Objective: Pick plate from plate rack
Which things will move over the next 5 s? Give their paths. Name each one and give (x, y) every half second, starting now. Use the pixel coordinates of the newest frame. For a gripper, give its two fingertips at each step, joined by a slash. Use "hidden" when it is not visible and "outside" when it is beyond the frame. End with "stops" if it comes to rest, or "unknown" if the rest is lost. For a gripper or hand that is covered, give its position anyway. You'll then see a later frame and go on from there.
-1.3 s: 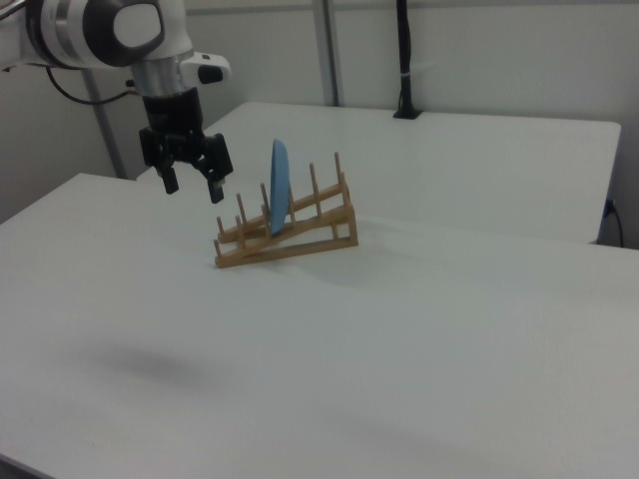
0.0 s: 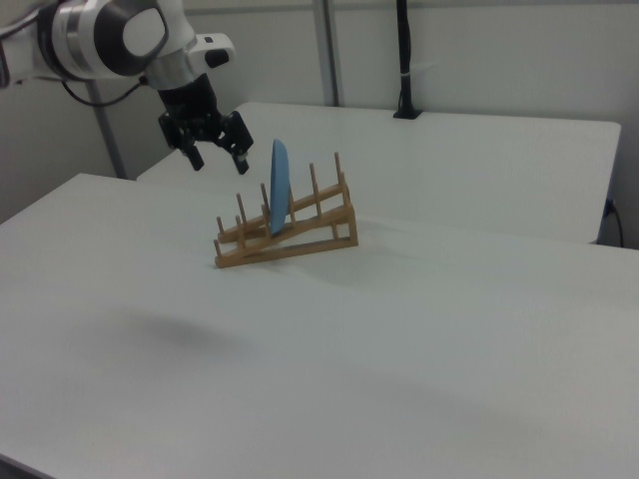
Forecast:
blue plate: (280, 188) (280, 188) (280, 188) (279, 188) (279, 188) (278, 188) (275, 173) (255, 185) (228, 209) (207, 238) (198, 278)
gripper: (245, 171)/(204, 168) (268, 159)/(237, 165) (273, 166)/(259, 171) (278, 171)/(265, 175) (281, 173)/(270, 177) (279, 176)/(277, 176) (282, 168)/(280, 169) (281, 124)/(280, 125) (272, 162)/(271, 162) (246, 238)/(243, 239) (234, 306)/(231, 306)

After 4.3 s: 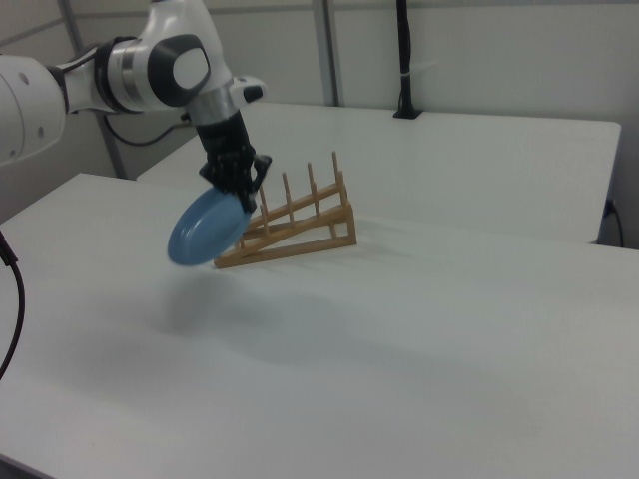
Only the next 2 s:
blue plate: (210, 226) (201, 265) (192, 305) (183, 344) (183, 346)
gripper: (254, 208)/(252, 208) (235, 291)/(232, 291) (237, 323)/(232, 324) (257, 289)/(219, 293) (246, 215)/(203, 215)

